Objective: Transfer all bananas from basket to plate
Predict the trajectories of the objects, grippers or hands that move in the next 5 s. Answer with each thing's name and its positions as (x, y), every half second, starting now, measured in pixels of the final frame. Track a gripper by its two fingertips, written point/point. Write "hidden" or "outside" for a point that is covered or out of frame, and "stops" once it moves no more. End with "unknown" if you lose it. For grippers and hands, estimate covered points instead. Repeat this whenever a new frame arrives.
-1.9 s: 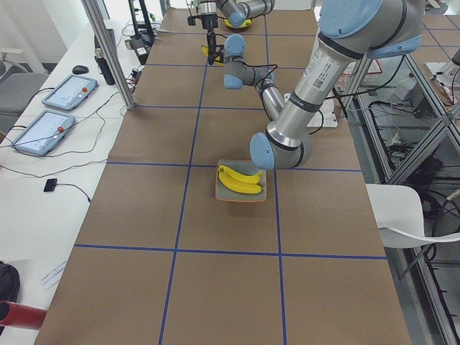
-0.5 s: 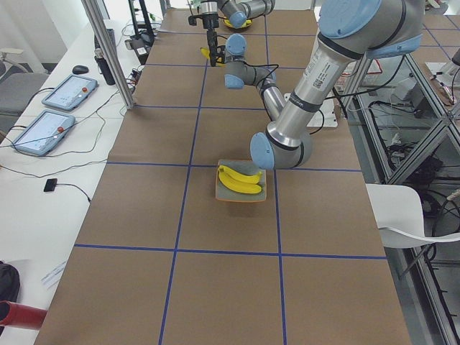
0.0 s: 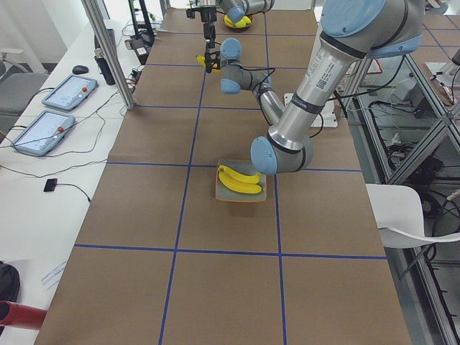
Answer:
yellow banana: (211, 64) (217, 86) (223, 107) (229, 127) (234, 148) (238, 157) (241, 164) (242, 167) stops
robot's left gripper: (225, 75)/(224, 66) (232, 96)/(231, 87) (238, 115)/(236, 106) (246, 139)/(244, 131) (253, 154)/(249, 145) (256, 162)/(252, 154) (257, 165)/(254, 157) (257, 168)/(250, 153) (239, 161)/(232, 143) (219, 159)/(215, 138) (212, 155)/(208, 135)
robot's right gripper: (210, 49)/(213, 49) (202, 40)/(207, 40) (197, 38)/(204, 37) (198, 35)/(204, 32) (199, 33)/(204, 30) (201, 33)/(205, 30) (201, 34)/(205, 31) (201, 34)/(205, 31) (202, 30)/(206, 26) (212, 19)/(213, 14) (224, 10)/(223, 2)

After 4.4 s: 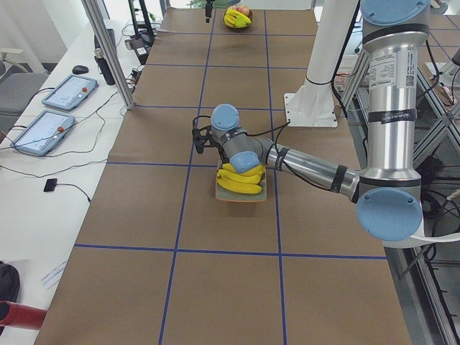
large bright yellow banana: (239, 16) (239, 16) (239, 16) (239, 16) (239, 16) (239, 16) (239, 16) (239, 16) (238, 15) (236, 7) (224, 14)
robot's left gripper: (223, 158)/(218, 138) (213, 156)/(209, 136) (210, 153)/(207, 133) stops
robot's right gripper: (208, 22)/(210, 17) (221, 11)/(221, 4) (228, 7)/outside (232, 8)/outside (233, 10)/(233, 1) (234, 13)/(234, 5) (236, 15)/(235, 7) (236, 15)/(235, 10) (233, 14)/(233, 11) (229, 4)/(228, 0) outside

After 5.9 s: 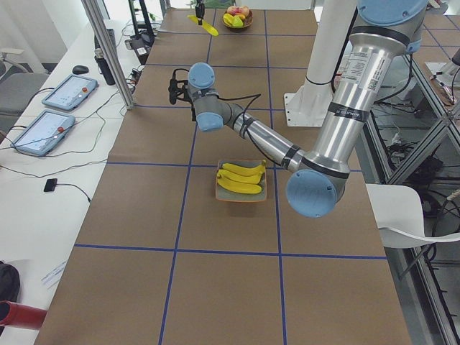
large bright yellow banana: (204, 25) (211, 47) (220, 57) (225, 61) (229, 63) stops
robot's left gripper: (195, 116)/(195, 96) (203, 100)/(206, 81) (213, 90)/(217, 71) (221, 84)/(225, 66) (226, 78)/(229, 59) (231, 78)/(234, 60) (235, 77)/(237, 59) (236, 75)/(238, 60) (237, 73)/(239, 63) stops
robot's right gripper: (201, 24)/(202, 23) (209, 49)/(210, 48) (216, 59)/(216, 58) (221, 64)/(220, 63) (223, 66)/(222, 65) stops

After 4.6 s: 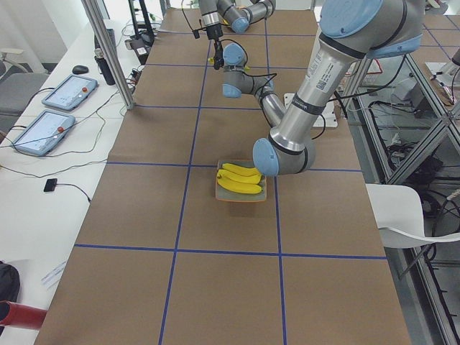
large bright yellow banana: (229, 64) (229, 65) (228, 66) (220, 72) (206, 97) (202, 120) (214, 141) (215, 162) (224, 178) (230, 182) (234, 184)
robot's left gripper: (239, 73)/(241, 63) (240, 72)/(241, 64) (241, 72)/(241, 64) (231, 78)/(232, 70) (214, 98)/(213, 89) (218, 124)/(216, 115) (226, 142)/(225, 134) (227, 168)/(227, 159) (238, 186)/(238, 177) (243, 194)/(244, 186) (248, 194)/(249, 186)
robot's right gripper: (224, 66)/(224, 65) (225, 67)/(224, 66) (225, 65)/(224, 64) (218, 60)/(217, 58) (208, 52)/(209, 50) (204, 52)/(206, 49) stops

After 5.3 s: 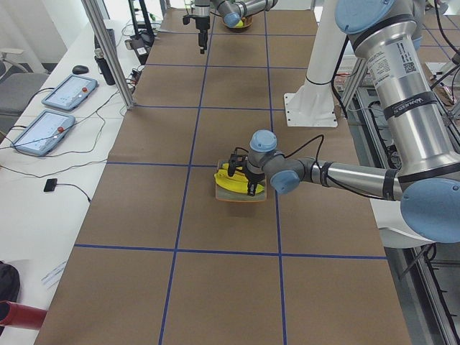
robot's left gripper: (249, 194)/(250, 186) (248, 194)/(249, 186) (247, 195)/(248, 187) (244, 197)/(245, 187) (239, 195)/(242, 178) (228, 177)/(230, 160) (212, 163)/(217, 147) (188, 172)/(196, 156) (169, 207)/(181, 187) (166, 250)/(180, 226) (168, 250)/(179, 225)
robot's right gripper: (203, 54)/(206, 50) (203, 54)/(206, 50) (203, 54)/(206, 50) (204, 54)/(206, 50) (203, 53)/(205, 49) (200, 46)/(202, 42) (203, 35)/(203, 30) (211, 19)/(211, 14) (220, 6)/(220, 0) (224, 3)/outside (222, 3)/outside

